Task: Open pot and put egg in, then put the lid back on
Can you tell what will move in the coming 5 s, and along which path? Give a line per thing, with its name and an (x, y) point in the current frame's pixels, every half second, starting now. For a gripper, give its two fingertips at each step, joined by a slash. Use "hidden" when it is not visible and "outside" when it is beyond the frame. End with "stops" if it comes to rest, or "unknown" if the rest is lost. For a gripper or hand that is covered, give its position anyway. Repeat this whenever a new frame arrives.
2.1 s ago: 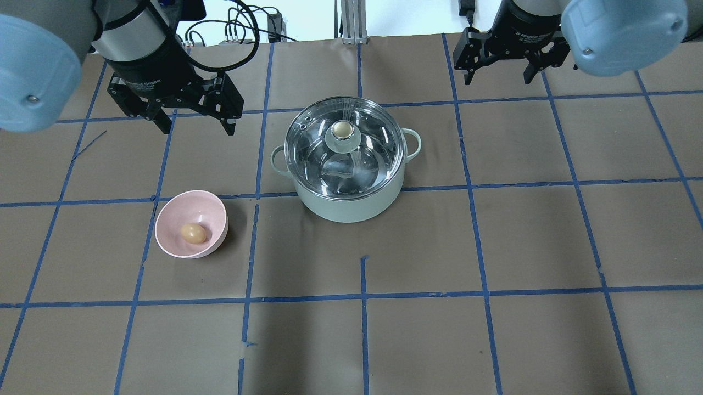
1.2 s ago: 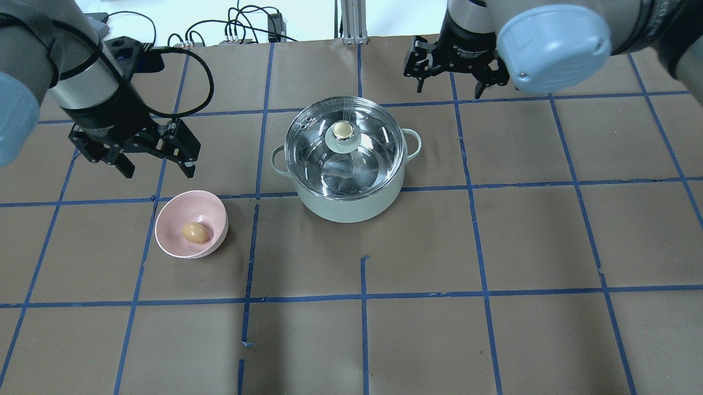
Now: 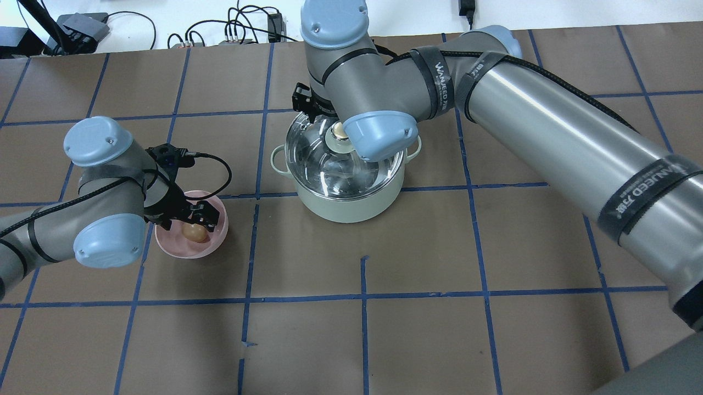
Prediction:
glass pot lid: (345, 147) (345, 147) (345, 147) (346, 147) (353, 138) (393, 105) (464, 86) (480, 82) (485, 80) stops
robot's left gripper: (173, 228)/(212, 229) (175, 228)/(214, 229) (178, 231)/(216, 232) (181, 231)/(219, 232) (186, 229)/(223, 229) (185, 228)/(222, 228) (185, 229)/(222, 229) (187, 230)/(222, 230) (187, 231)/(222, 232) (187, 233)/(222, 233) (196, 234)/(216, 234)
robot's right gripper: (317, 119)/(358, 131) (321, 125)/(357, 134) (331, 131)/(360, 137) (336, 132)/(359, 137) (338, 124)/(362, 129) (382, 83)/(409, 88) (458, 61)/(487, 67) (470, 58)/(500, 63) (479, 55)/(509, 60) stops

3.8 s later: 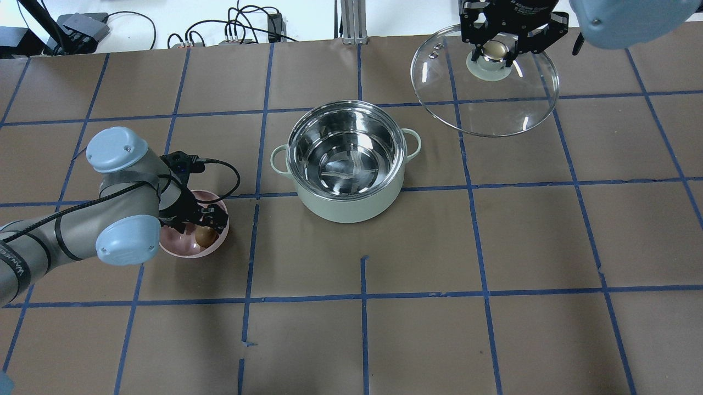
glass pot lid: (484, 80) (486, 80) (487, 79) (487, 80) (485, 82) (483, 83) (482, 84) (483, 85) (484, 86) (491, 86) (498, 86)
brown egg: (204, 235) (203, 235) (202, 236) (201, 236) (200, 233) (193, 219) (191, 200) (227, 178) (297, 147) (331, 146) (340, 160)
robot's left gripper: (186, 231)/(222, 231) (187, 233)/(222, 233) (192, 234)/(219, 234) (197, 234)/(216, 234) (196, 232)/(215, 232) (191, 219)/(211, 219) (185, 201)/(207, 201) (214, 178)/(237, 176) (290, 142)/(312, 141) (322, 146)/(343, 146) (331, 161)/(351, 161)
robot's right gripper: (476, 56)/(506, 61) (481, 54)/(511, 60) (482, 54)/(511, 60) (479, 56)/(509, 61) (477, 59)/(507, 64) (476, 60)/(505, 65) (475, 60)/(505, 66) (475, 61)/(504, 67) (476, 62)/(505, 68) (483, 61)/(513, 66) (490, 60)/(520, 65)

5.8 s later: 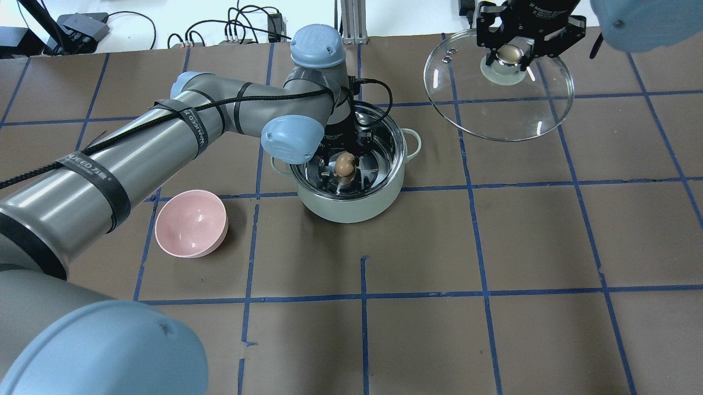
glass pot lid: (499, 86) (496, 86) (490, 86) (442, 96) (391, 108) (360, 121) (340, 135) (342, 137) (345, 140) stops
robot's left gripper: (329, 162)/(355, 162) (320, 153)/(360, 153) (303, 143)/(349, 145) (255, 147)/(307, 150) (207, 144)/(263, 147) (185, 140)/(240, 142) (182, 140)/(238, 142) (179, 141)/(236, 142) stops
robot's right gripper: (491, 60)/(521, 65) (490, 61)/(520, 65) (482, 61)/(513, 66) (430, 74)/(459, 78) (380, 86)/(406, 91) (347, 97)/(371, 102) (329, 114)/(353, 119) (333, 121)/(359, 125) (333, 122)/(361, 126) (335, 109)/(368, 114) (376, 77)/(422, 82)

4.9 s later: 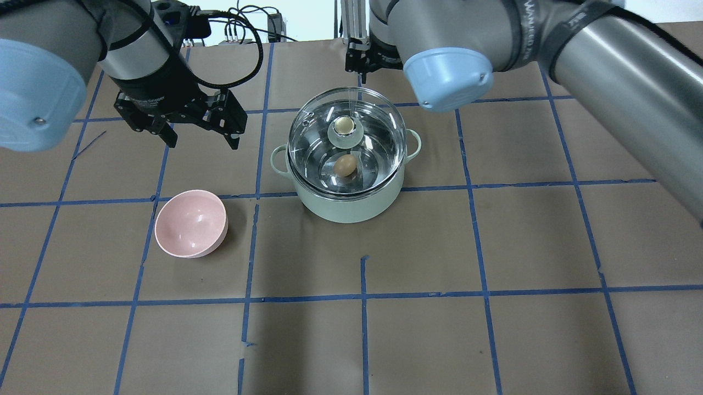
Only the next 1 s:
robot's right gripper: (370, 80)/(412, 85) (424, 72)/(476, 77) (446, 79)/(499, 85)

